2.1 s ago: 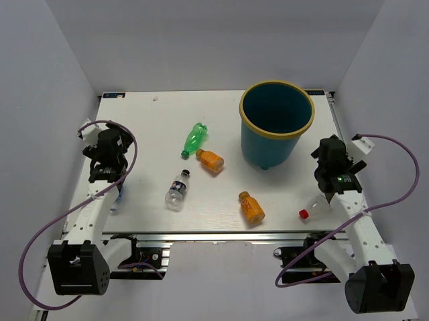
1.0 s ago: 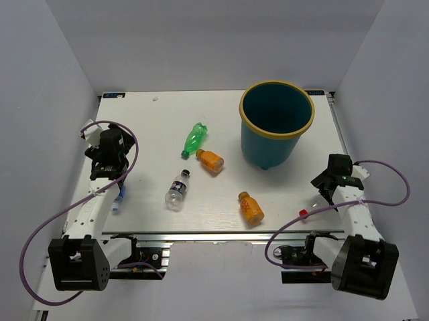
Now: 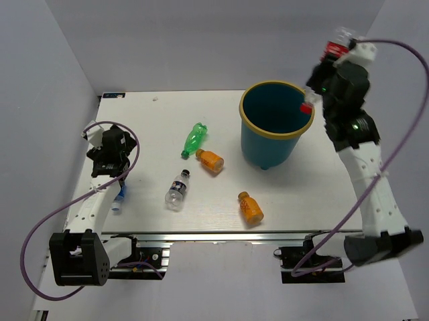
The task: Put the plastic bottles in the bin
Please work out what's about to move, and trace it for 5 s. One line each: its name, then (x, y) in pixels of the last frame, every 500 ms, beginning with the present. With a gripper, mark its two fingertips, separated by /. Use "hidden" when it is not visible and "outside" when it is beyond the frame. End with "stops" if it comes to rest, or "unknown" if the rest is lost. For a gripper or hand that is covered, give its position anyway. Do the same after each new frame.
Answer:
clear bottle with red cap: (327, 70) (284, 113) hidden hidden hidden hidden hidden hidden hidden hidden hidden
orange bottle: (251, 208) (251, 208) (251, 208) (251, 208) (249, 198) (234, 166) (275, 112) (265, 131) hidden hidden hidden
green bottle: (194, 140) (194, 140) (194, 140) (194, 140) (194, 140) (194, 140) (194, 140) (194, 140) (195, 140) (195, 139) (206, 115)
robot's left gripper: (110, 156)/(126, 139) (106, 158)/(122, 140) (105, 157)/(120, 140) (106, 157)/(122, 140) (107, 157)/(122, 140) (113, 152)/(130, 137) (135, 146)/(152, 136) (149, 146)/(166, 139) (181, 134)/(199, 135) (191, 137)/(204, 138) (194, 119)/(206, 119)
robot's right gripper: (316, 68)/(330, 73) (263, 86)/(287, 83) (228, 117)/(250, 104) (231, 195)/(248, 183) (243, 211)/(256, 203) (216, 168)/(230, 157) (264, 94)/(283, 94) (269, 94)/(290, 93) (299, 135)/(319, 145) (279, 172)/(297, 180) (271, 178)/(289, 184)

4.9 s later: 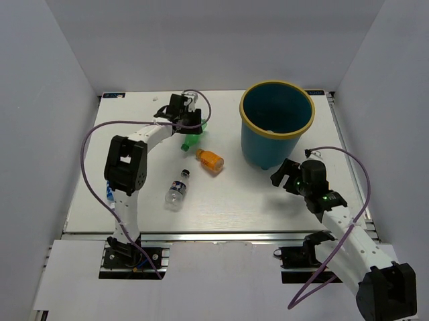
green bottle: (194, 135) (234, 85) (271, 106) hidden hidden hidden hidden hidden hidden hidden hidden
orange bottle: (210, 160) (210, 160) (210, 160) (210, 160) hidden (210, 160) (209, 161) (255, 109) (283, 108) (267, 122) (263, 122)
robot's left gripper: (190, 130)/(202, 131) (237, 66)/(249, 72) (271, 79)/(287, 90) (225, 94)/(246, 102) (156, 145)/(176, 138) (147, 156)/(167, 146) (150, 158)/(169, 148) (153, 164)/(173, 154) (167, 177)/(185, 170) (170, 183)/(188, 177) (171, 189)/(187, 185)
robot's right gripper: (272, 176)/(290, 183) (269, 181)/(286, 186) (266, 186)/(282, 189) (246, 202)/(262, 196) (209, 189)/(224, 174) (199, 162)/(212, 148) (207, 169)/(216, 161) (224, 100)/(240, 93) (274, 100)/(297, 100) (335, 90)/(358, 102) (321, 160)/(336, 177)

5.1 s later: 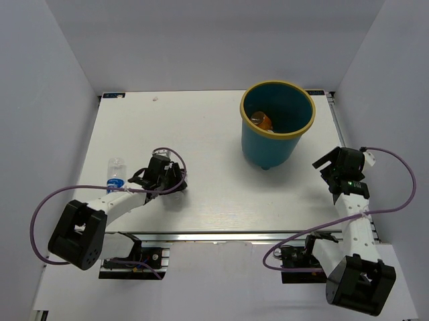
clear bottle with black cap: (177, 189) (198, 125) (260, 96) (283, 129) (288, 124) stops
clear bottle with blue label: (116, 185) (116, 185) hidden (116, 185) (116, 185) (116, 185) (116, 185) (118, 188) (127, 189) (148, 154) (219, 98)
robot's left gripper: (174, 188)/(186, 185) (194, 126)/(205, 124) (260, 82)/(270, 86) (260, 86)/(279, 95) (134, 86)/(157, 80) (105, 151)/(122, 137) (100, 165)/(116, 150) (105, 180)/(120, 166) (112, 180)/(124, 169) (142, 134)/(155, 125) (222, 61)/(235, 59)
robot's right gripper: (319, 163)/(333, 180) (307, 177)/(321, 192) (309, 173)/(324, 188) (309, 173)/(324, 188) (310, 173)/(325, 188) (309, 175)/(324, 189) (310, 176)/(325, 191) (310, 176)/(326, 191) (311, 175)/(326, 189) (310, 172)/(326, 187) (309, 171)/(324, 185)

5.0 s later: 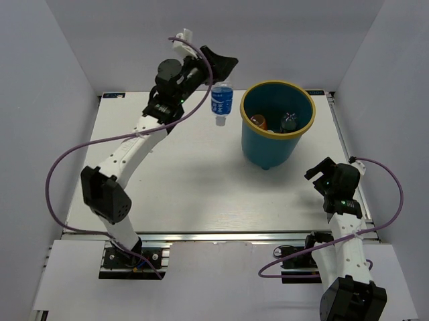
clear bottle with blue label: (222, 96) (257, 93) (276, 117) (274, 120) stops
clear bottle with blue label: hidden hidden hidden hidden hidden hidden hidden hidden (320, 68) (330, 46) (264, 103)
robot's left gripper: (222, 61)/(235, 59) (251, 45)/(263, 39) (255, 58)/(273, 53) (198, 51)/(219, 45) (152, 120)/(172, 110) (148, 122)/(167, 112) (144, 124)/(164, 113) (148, 126)/(168, 116) (142, 125)/(162, 114) (132, 132)/(152, 120) (125, 144)/(146, 131)
robot's right gripper: (309, 171)/(324, 185) (309, 172)/(324, 186) (309, 172)/(324, 186) (322, 152)/(338, 167) (326, 102)/(345, 109) (294, 102)/(311, 97) (286, 100)/(301, 92) (290, 103)/(300, 97) (308, 85)/(321, 82) (324, 51)/(341, 48) (264, 92)/(283, 84)

